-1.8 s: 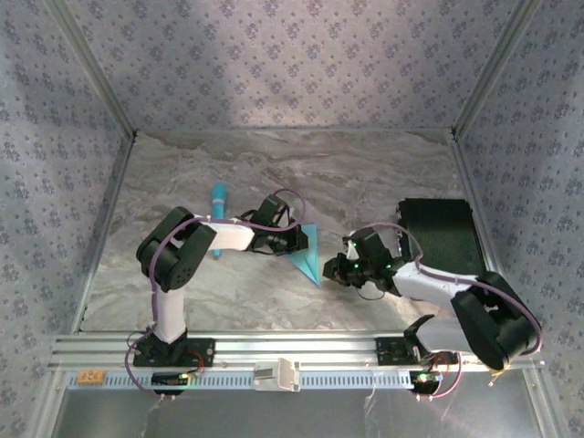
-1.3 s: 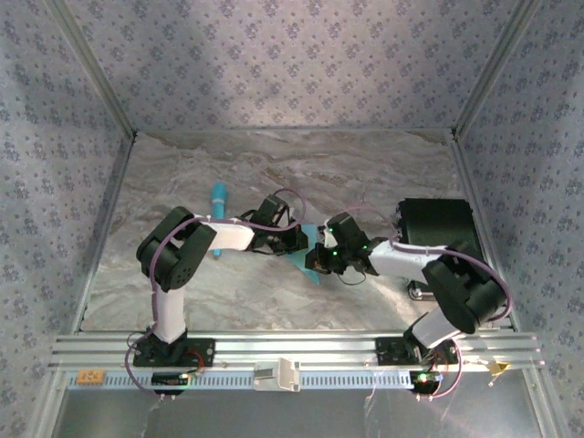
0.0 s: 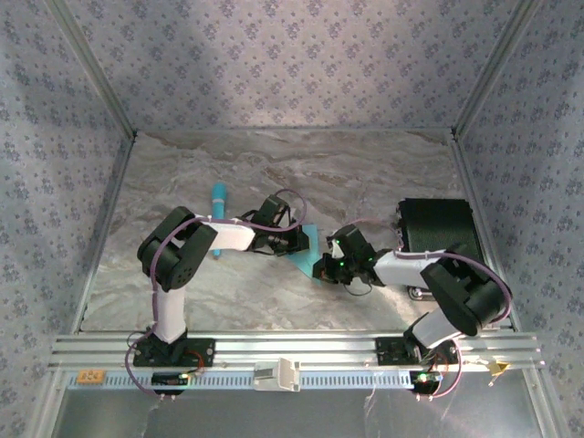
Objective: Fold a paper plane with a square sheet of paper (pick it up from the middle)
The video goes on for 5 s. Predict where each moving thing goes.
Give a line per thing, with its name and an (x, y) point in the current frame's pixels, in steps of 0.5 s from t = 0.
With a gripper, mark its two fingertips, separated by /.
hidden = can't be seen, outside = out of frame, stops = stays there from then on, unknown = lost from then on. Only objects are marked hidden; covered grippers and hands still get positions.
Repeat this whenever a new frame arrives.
robot's right gripper: (313, 275)/(313, 275) (319, 280)/(319, 281) (327, 288)/(327, 288) (309, 262)/(309, 262) (304, 263)/(304, 263) (307, 264)/(308, 264) (308, 264)/(309, 264) (310, 265)/(310, 265) (316, 271)/(316, 271) (322, 279)/(322, 279) (320, 273)/(320, 273)

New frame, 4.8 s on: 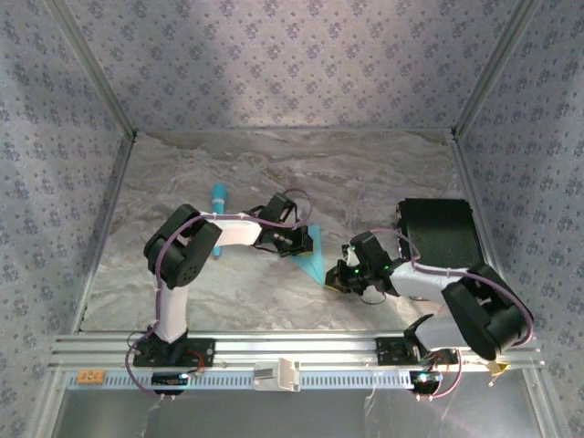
robot's left gripper: (312, 251)/(312, 251) (312, 250)/(312, 250) (312, 250)/(312, 250) (313, 250)/(313, 250) (313, 249)/(313, 249) (312, 253)/(312, 253) (311, 258)/(311, 258) (308, 252)/(308, 252) (310, 247)/(310, 247) (305, 242)/(305, 242) (295, 228)/(295, 228)
robot's right gripper: (325, 283)/(325, 283) (314, 274)/(314, 274) (327, 287)/(327, 287) (317, 257)/(318, 257) stops

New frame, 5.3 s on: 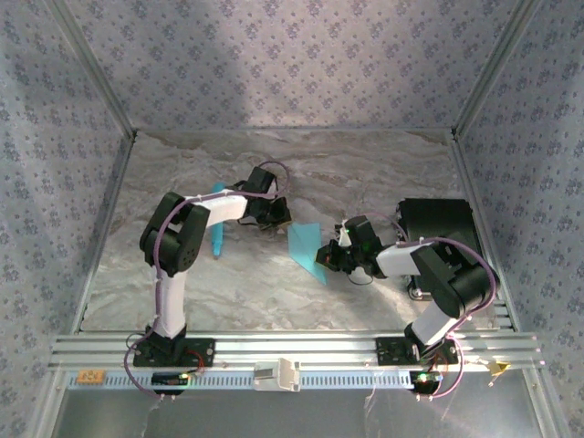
robot's left gripper: (289, 221)/(289, 221) (296, 224)/(296, 224) (299, 231)/(299, 231) (288, 222)/(288, 222) (313, 242)/(313, 241) (310, 245)/(310, 245) stops
robot's right gripper: (316, 260)/(316, 261) (315, 261)/(316, 261) (316, 261)/(316, 261) (316, 262)/(316, 262) (317, 264)/(318, 264) (323, 257)/(328, 260) (326, 279)/(335, 286) (325, 282)/(332, 288) (321, 277)/(328, 282) (320, 269)/(326, 274) (321, 266)/(324, 268)

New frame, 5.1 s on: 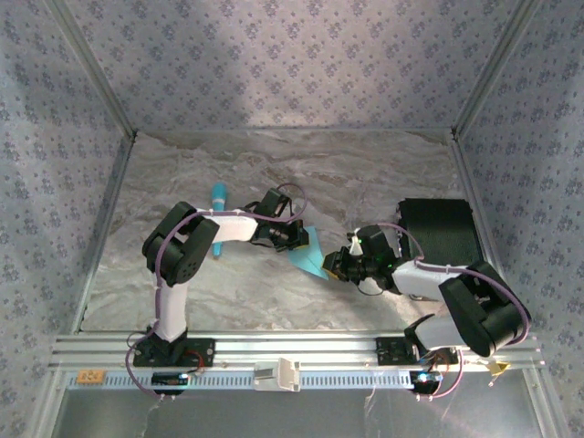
folded light blue paper: (308, 252) (314, 245) (329, 219) (322, 229) (313, 244) (315, 249) (313, 251) (307, 251) stops
robot's left gripper: (308, 244)/(308, 244) (303, 229)/(312, 225) (273, 221)/(285, 218) (252, 218)/(265, 212) (251, 220)/(262, 214) (269, 233)/(273, 231) (276, 228)/(280, 226) (277, 227)/(280, 225) (282, 230)/(285, 228) (300, 240)/(302, 239) (300, 244)/(301, 244)
robot's right gripper: (321, 266)/(324, 267) (327, 262)/(327, 262) (345, 241)/(345, 241) (334, 254)/(334, 254) (313, 263)/(325, 257) (313, 258)/(314, 258) (309, 264)/(310, 265) (300, 262)/(300, 263) (298, 256)/(298, 256) (319, 249)/(321, 250) (325, 251)/(331, 255)

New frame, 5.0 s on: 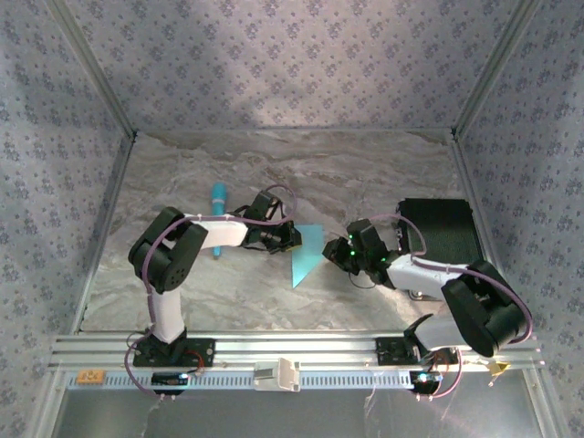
robot's right gripper: (325, 251)/(330, 255) (323, 252)/(330, 257) (323, 249)/(330, 254) (321, 240)/(328, 245) (318, 240)/(325, 244) (320, 245)/(327, 249) (326, 243)/(333, 248) (327, 247)/(334, 252) (321, 246)/(328, 250) stops

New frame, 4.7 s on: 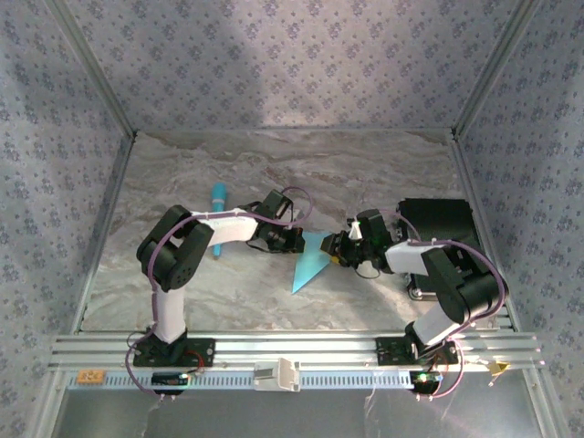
folded light blue paper: (312, 256) (312, 253) (312, 250) stops
robot's left gripper: (303, 252)/(303, 252) (303, 252)/(303, 252) (297, 246)/(304, 246) (299, 256)/(310, 260) (301, 266)/(313, 276) (299, 265)/(305, 271) (298, 264)/(304, 269) (299, 265)/(303, 269) (300, 266)/(302, 268) stops
robot's right gripper: (320, 248)/(326, 253) (320, 247)/(324, 249) (323, 246)/(323, 246) (323, 240)/(323, 240) (323, 237)/(323, 237) (323, 237)/(323, 237) (323, 237)/(323, 237) (323, 237)/(323, 237) (323, 236)/(323, 237) (324, 235)/(324, 235) (338, 228)/(343, 235)

